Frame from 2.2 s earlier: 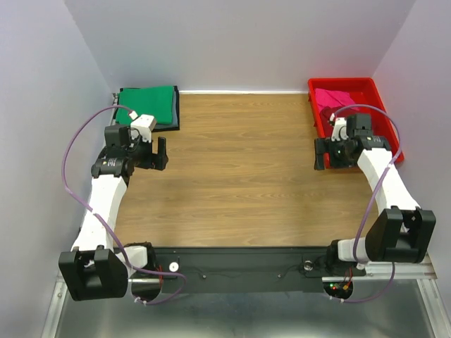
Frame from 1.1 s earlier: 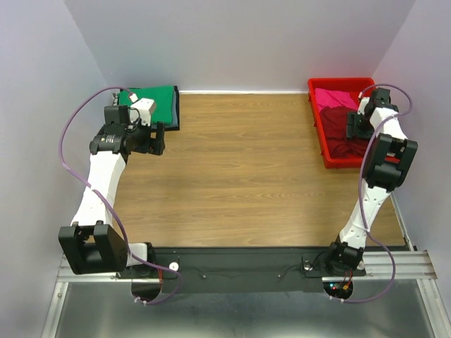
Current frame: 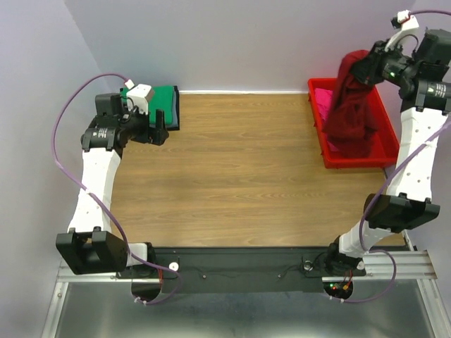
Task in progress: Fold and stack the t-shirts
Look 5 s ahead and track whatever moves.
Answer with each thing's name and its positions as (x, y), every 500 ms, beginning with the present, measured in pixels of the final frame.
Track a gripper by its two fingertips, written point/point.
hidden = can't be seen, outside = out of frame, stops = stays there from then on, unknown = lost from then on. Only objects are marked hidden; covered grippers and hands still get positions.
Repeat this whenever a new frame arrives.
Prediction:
dark red t-shirt: (351, 109) (264, 113) (230, 148) (231, 174) (231, 174) (230, 163) (234, 166) (238, 183) stops
left gripper: (160, 111)/(162, 143) (158, 107)/(163, 140) (157, 113)/(160, 146) (180, 145)/(173, 173) (207, 136)/(198, 159) (207, 135)/(201, 145) (190, 157)/(181, 165) (197, 170)/(181, 188) (219, 142)/(208, 164) (245, 132)/(239, 156) (247, 128)/(239, 150)
right gripper: (354, 67)/(357, 72) (302, 55)/(304, 60) (274, 100)/(276, 111) (282, 137)/(285, 165) (279, 132)/(281, 160) (280, 139)/(282, 155) (285, 154)/(292, 166) (286, 166)/(297, 189) (284, 147)/(288, 174) (285, 135)/(285, 161) (287, 156)/(287, 163)

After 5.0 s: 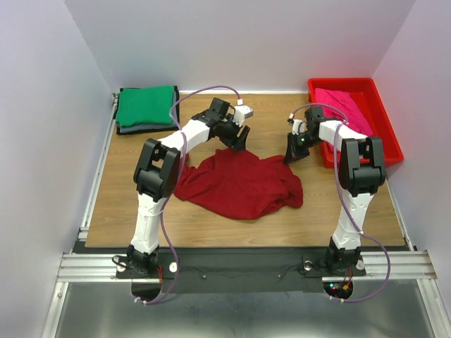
dark red t-shirt: (238, 184) (238, 182) (238, 168) (232, 139) (242, 144) (244, 180) (244, 181) (244, 181) (244, 181) (244, 181) (249, 189)
left gripper: (247, 127)/(239, 150) (241, 131)/(234, 148) (212, 126)/(209, 129) (169, 107)/(166, 111) (167, 130)/(167, 139) (171, 173)/(175, 199) (199, 155)/(186, 173) (218, 191)/(218, 215) (248, 192)/(246, 214) (254, 199)/(251, 216) (258, 223)/(256, 234)
right gripper: (287, 156)/(287, 163) (290, 154)/(291, 160) (310, 142)/(311, 146) (332, 126)/(333, 130) (338, 108)/(340, 112) (333, 124)/(335, 128) (332, 126)/(334, 131) (331, 132)/(333, 136) stops

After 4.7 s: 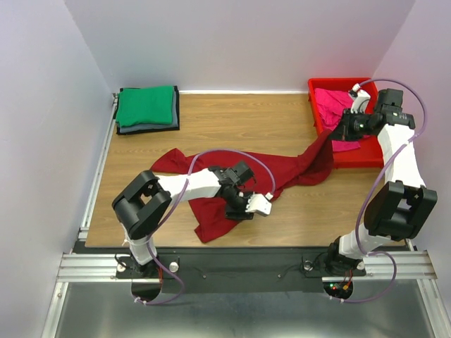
dark red t-shirt: (244, 182) (253, 194) (258, 202) (258, 202) (250, 184) (248, 184) (247, 184) (247, 184) (247, 184) (247, 184) (243, 171)
left gripper: (251, 205)/(248, 218) (264, 236)/(261, 244) (259, 215)/(254, 230) (215, 191)/(204, 205) (196, 162)/(183, 175) (189, 185)/(181, 201) (191, 208)/(182, 221) (193, 214)/(184, 226) (190, 218)/(185, 223) (190, 208)/(187, 212) (168, 158)/(166, 162)
right gripper: (330, 134)/(332, 138) (330, 134)/(331, 138) (329, 134)/(330, 139) (326, 134)/(328, 139) (322, 123)/(323, 127) (315, 127)/(316, 132) (314, 130)/(315, 134) (314, 130)/(315, 134) (314, 130)/(315, 134) (314, 131)/(315, 135) (323, 115)/(325, 119)

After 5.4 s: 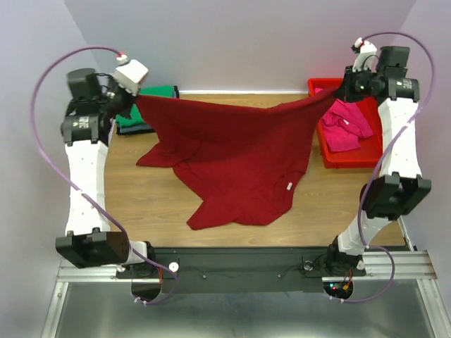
dark red t-shirt: (236, 153) (229, 132) (229, 132) (236, 56) (240, 59) (244, 109) (242, 141) (239, 160) (239, 161) (239, 164) (238, 173)
left gripper: (137, 97)/(135, 101) (104, 79)/(103, 84) (130, 64)/(128, 68) outside (152, 92)/(150, 96) (151, 113)/(149, 117) (153, 161)/(151, 173) (155, 187)/(149, 205) (163, 164)/(151, 179) (170, 169)/(158, 180) (164, 180)/(151, 191)
right gripper: (336, 92)/(338, 96) (368, 64)/(370, 69) (353, 46)/(355, 51) outside (319, 80)/(320, 85) (321, 102)/(322, 107) (322, 146)/(321, 171) (318, 170)/(320, 204) (298, 158)/(307, 179) (286, 163)/(298, 184) (286, 163)/(298, 185)

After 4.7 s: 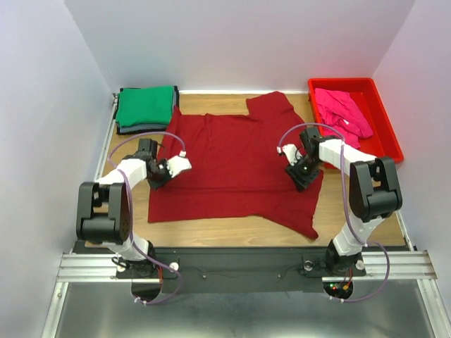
dark red t-shirt: (239, 165) (238, 178) (238, 180) (236, 188) stops
left gripper: (168, 177)/(155, 187) (162, 182)/(149, 193) (164, 173)/(153, 185) (158, 172)/(148, 185) (156, 145)/(146, 157) (157, 138)/(148, 149) (160, 139)/(151, 150) (166, 139)/(156, 152) (165, 138)/(156, 148) (163, 141)/(154, 150) (161, 140)/(153, 147)
right gripper: (288, 170)/(301, 189) (285, 158)/(297, 182) (282, 161)/(294, 185) (280, 153)/(289, 177) (276, 107)/(281, 130) (275, 98)/(280, 120) (278, 111)/(280, 120) (279, 116)/(281, 121) stops

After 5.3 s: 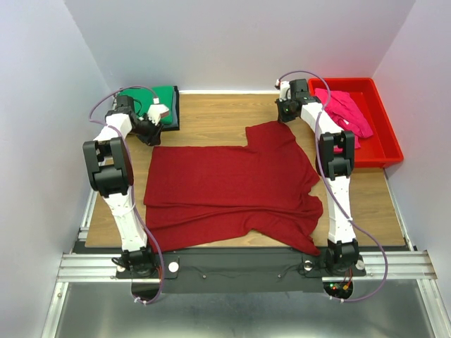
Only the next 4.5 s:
dark red t-shirt: (236, 190) (236, 190) (237, 185) (236, 180) (236, 177) (236, 186) (236, 189) (235, 193) stops
left gripper: (160, 139)/(152, 146) (158, 144)/(153, 149) (156, 140)/(153, 143) (155, 133)/(152, 136) (154, 130)/(151, 133) (151, 143)/(148, 147) (150, 147)/(147, 151) (151, 156)/(148, 160) (151, 160)/(148, 163) (152, 162)/(147, 166)
right gripper: (279, 117)/(281, 122) (280, 117)/(282, 122) (285, 102)/(287, 107) (290, 94)/(292, 98) (296, 88)/(298, 93) (301, 105)/(303, 110) (304, 117)/(307, 121) (305, 137)/(307, 142) (304, 154)/(307, 159) (303, 169)/(305, 174)

